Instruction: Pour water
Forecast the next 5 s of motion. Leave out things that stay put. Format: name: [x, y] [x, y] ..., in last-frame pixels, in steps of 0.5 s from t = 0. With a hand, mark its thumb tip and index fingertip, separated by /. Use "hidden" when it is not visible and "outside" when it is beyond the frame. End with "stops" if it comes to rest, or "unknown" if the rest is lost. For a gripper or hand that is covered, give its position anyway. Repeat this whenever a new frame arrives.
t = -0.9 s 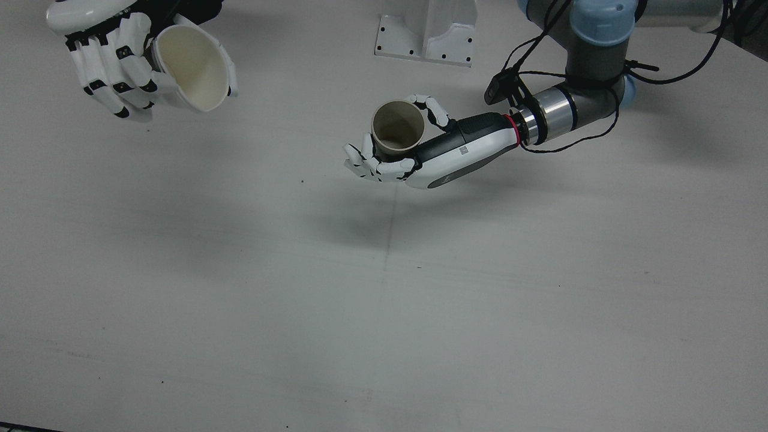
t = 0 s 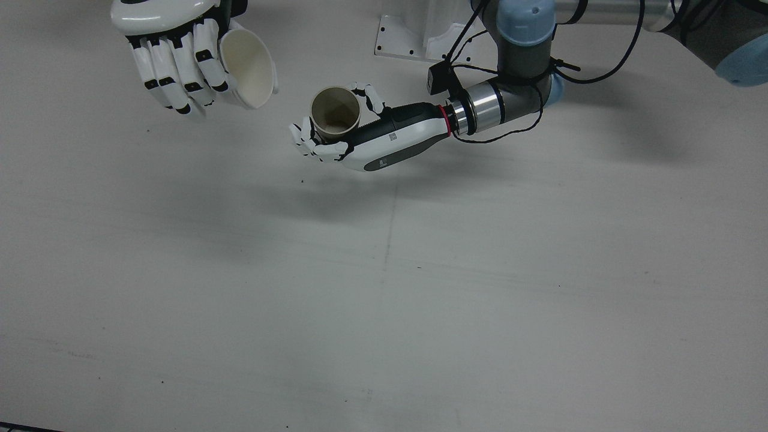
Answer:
white paper cup: [239, 67] [217, 48] [196, 29] [168, 24] [86, 70] [9, 122] [66, 237] [93, 288] [103, 304] stops
beige cup: [335, 114] [333, 116] [330, 119] [331, 124] [424, 219] [525, 316] [681, 357] hidden hidden hidden hidden
left robot hand: [275, 89]/[234, 101] [249, 62]/[209, 68] [224, 34]/[183, 36] [196, 24]/[149, 29] outside outside outside outside outside outside outside
right robot hand: [352, 89]/[307, 120] [348, 91]/[304, 122] [345, 92]/[302, 123] [344, 97]/[302, 129] [422, 189]/[394, 230] [508, 284]/[496, 333] [666, 330]/[670, 379] outside outside outside outside

